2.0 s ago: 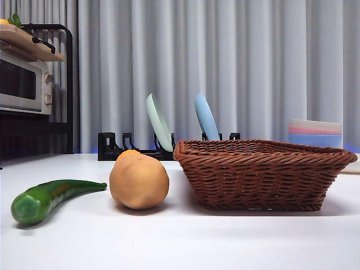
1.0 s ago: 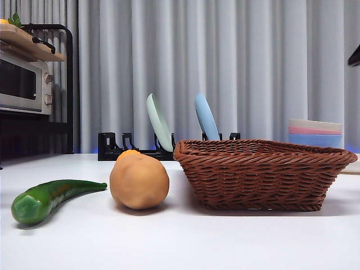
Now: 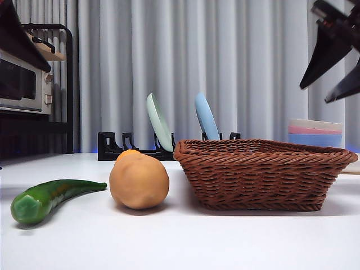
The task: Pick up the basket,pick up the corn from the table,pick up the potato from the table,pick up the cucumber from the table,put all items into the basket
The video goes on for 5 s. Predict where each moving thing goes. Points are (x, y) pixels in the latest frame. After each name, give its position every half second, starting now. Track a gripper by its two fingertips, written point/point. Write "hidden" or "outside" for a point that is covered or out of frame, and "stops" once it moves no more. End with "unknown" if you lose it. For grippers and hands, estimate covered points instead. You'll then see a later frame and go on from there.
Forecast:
brown wicker basket: (265, 174) (265, 174) (266, 162) (277, 124) (287, 98) (287, 98) (280, 97) (261, 100) (261, 100) (262, 95) (263, 96)
orange-yellow corn cob: (129, 164) (129, 164) (129, 164) (129, 164) (128, 165) (128, 134) (162, 50) (216, 71) (217, 88) (218, 85) (220, 86)
left gripper: (21, 98)/(50, 70) (1, 76)/(55, 53) (46, 90)/(89, 62) (93, 134)/(132, 118) (108, 166)/(145, 160) (117, 135)/(144, 129) (146, 50)/(178, 47) (195, 64)/(236, 56) (184, 61)/(238, 43) outside (25, 197)/(91, 188)
right gripper: (301, 88)/(326, 102) (285, 132)/(310, 143) (283, 135)/(293, 140) (298, 105)/(302, 107) (313, 80)/(317, 82) (313, 80)/(317, 82) (301, 81)/(305, 83) (277, 83)/(281, 85) (277, 82)/(281, 85) (277, 78)/(282, 81) (279, 79)/(283, 81)

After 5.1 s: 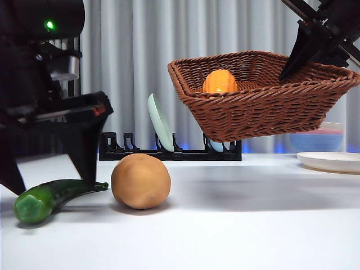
brown wicker basket: (263, 96) (263, 96) (262, 98) (251, 105) (247, 106) (254, 94) (260, 79) (262, 78) (263, 80) (212, 112) (203, 137)
orange-yellow corn cob: (220, 86) (220, 87) (219, 88) (209, 100) (205, 99) (216, 87) (224, 72) (226, 72) (227, 74) (173, 100) (163, 125)
green cucumber: (53, 198) (45, 201) hidden (205, 65) (200, 78) (212, 75) (220, 59) (222, 59) (222, 61) (159, 86) (160, 124)
tan potato: (139, 182) (139, 182) (139, 182) (139, 182) (139, 182) (139, 182) (139, 182) (139, 182) (115, 178) (166, 65) (192, 48)
left gripper: (25, 197)/(91, 188) (38, 198)/(63, 207) outside (191, 69)/(212, 67) (179, 48)/(219, 31) (123, 39)/(176, 15) (102, 139)/(169, 121) (111, 189)/(177, 168) (90, 190)/(153, 189) (149, 86)/(200, 69) (175, 66)/(220, 44)
right gripper: (279, 79)/(283, 82) (280, 79)/(284, 82) (278, 80)/(282, 83) (266, 81)/(271, 83) (263, 86)/(267, 88) (272, 78)/(276, 80) (279, 66)/(283, 68) (280, 66)/(284, 68) (281, 68)/(285, 70) (234, 92)/(239, 94) (224, 115)/(229, 117)

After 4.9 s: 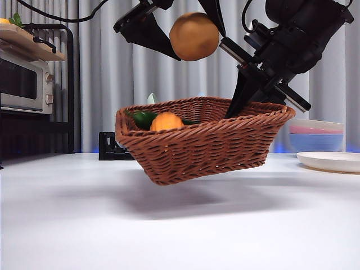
brown wicker basket: (205, 140) (199, 128) (208, 125) (196, 170) (202, 175) stops
orange-yellow corn cob: (167, 128) (148, 114) (162, 114) (155, 159) (163, 160) stops
green cucumber: (160, 124) hidden (175, 114) hidden hidden hidden hidden hidden hidden hidden hidden
tan potato: (194, 37) (185, 90) (215, 108) (205, 149) (214, 157) stops
left gripper: (181, 60)/(224, 37) (152, 88)/(204, 73) outside outside outside outside outside outside outside outside outside
right gripper: (225, 118)/(229, 120) (221, 104)/(226, 106) (236, 101)/(241, 104) (229, 131)/(246, 140) (241, 83)/(279, 106) (296, 15)/(308, 21) outside outside outside outside outside

